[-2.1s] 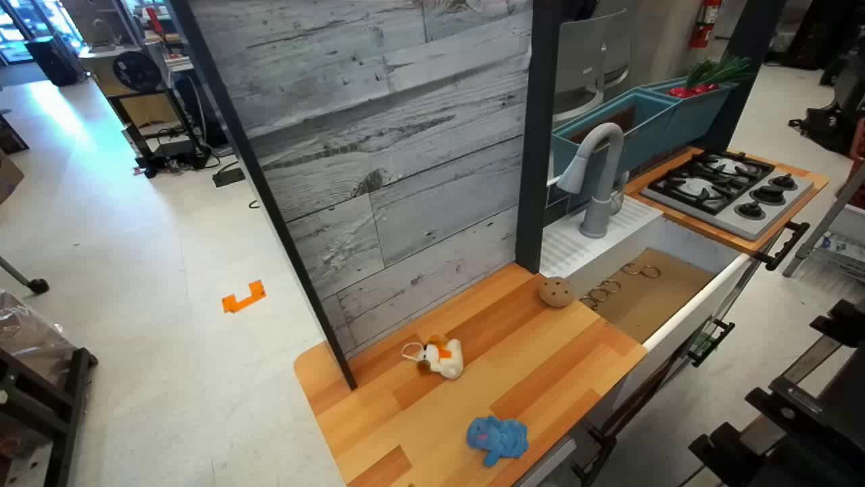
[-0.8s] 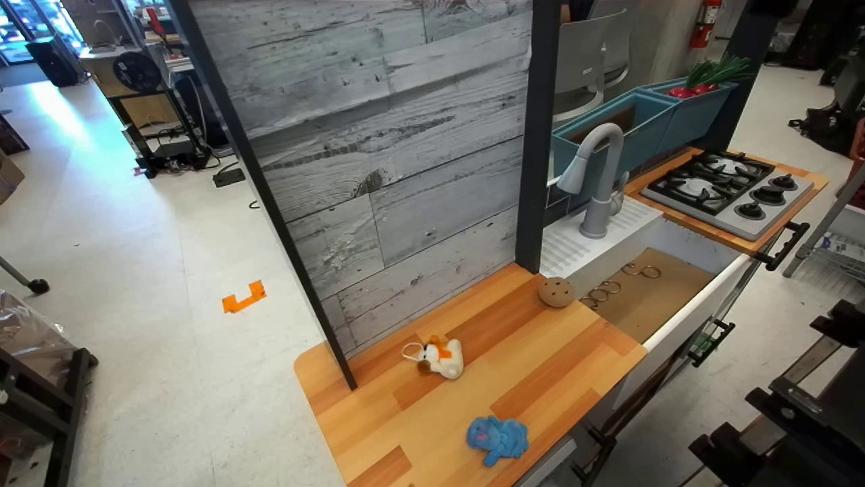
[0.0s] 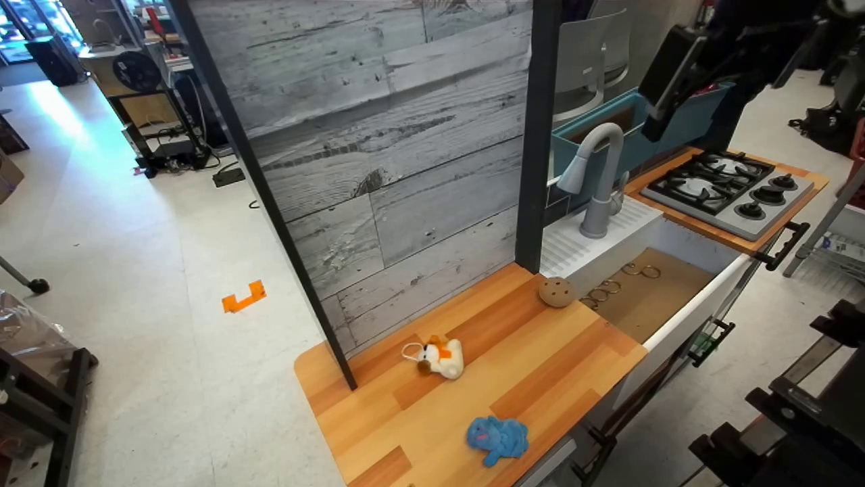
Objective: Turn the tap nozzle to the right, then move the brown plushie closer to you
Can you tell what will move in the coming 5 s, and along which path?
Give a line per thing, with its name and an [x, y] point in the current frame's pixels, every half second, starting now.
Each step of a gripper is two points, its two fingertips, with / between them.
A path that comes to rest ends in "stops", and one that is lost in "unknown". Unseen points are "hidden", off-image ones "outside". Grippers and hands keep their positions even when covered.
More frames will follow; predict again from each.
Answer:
grey tap nozzle: [595, 176] [595, 176] [595, 176] [595, 176] [595, 176] [595, 176] [595, 176] [607, 177] [627, 173] stops
gripper: [717, 124]/[652, 138] [671, 138]/[612, 148] [625, 166]/[569, 172] [616, 172]/[561, 172] [611, 181]/[557, 181] [610, 188]/[557, 190] [620, 187]/[566, 193] [643, 194]/[587, 199] [737, 170]/[672, 172] [809, 158]/[735, 163] [783, 195]/[712, 209]

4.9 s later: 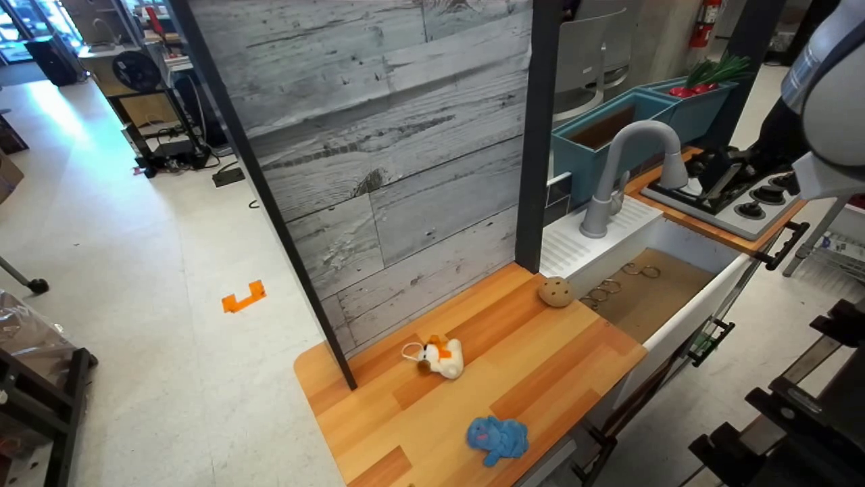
brown cookie plushie: [556, 291] [556, 291] [556, 291] [556, 291] [556, 291] [556, 291] [556, 291] [560, 290] [573, 286] [566, 298] [543, 322]
gripper: [786, 191]/[715, 204] [758, 200]/[693, 224] [746, 203]/[695, 234] [675, 215]/[631, 248] [617, 232]/[577, 263] [594, 256]/[557, 286] [588, 270]/[553, 300] [581, 285]/[560, 303] [584, 291]/[580, 295] [603, 293]/[600, 298] [555, 328]/[554, 335]

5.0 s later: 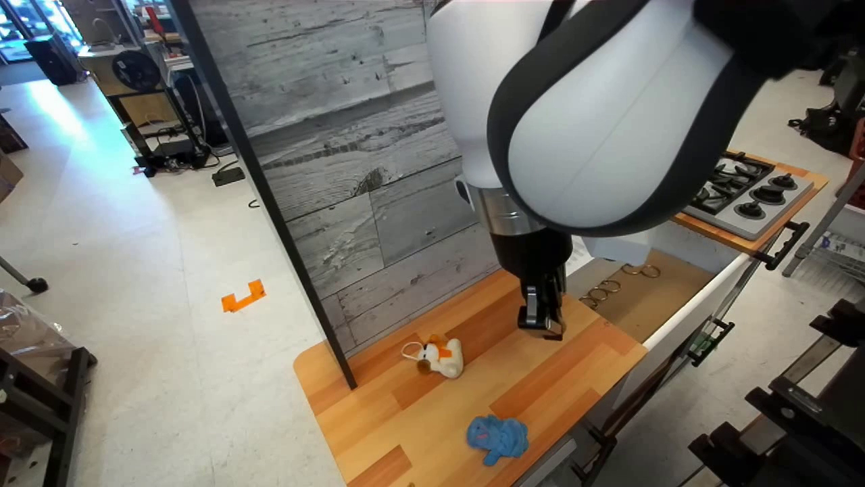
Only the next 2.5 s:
brown cookie plushie: [543, 322] [548, 329] [554, 334] [560, 347] [566, 361] [567, 363]
gripper: [555, 328]/[554, 335] [559, 334]/[559, 341] [566, 340]/[567, 347] [575, 345]/[576, 358] [576, 323]/[576, 367] [572, 302]/[568, 358]

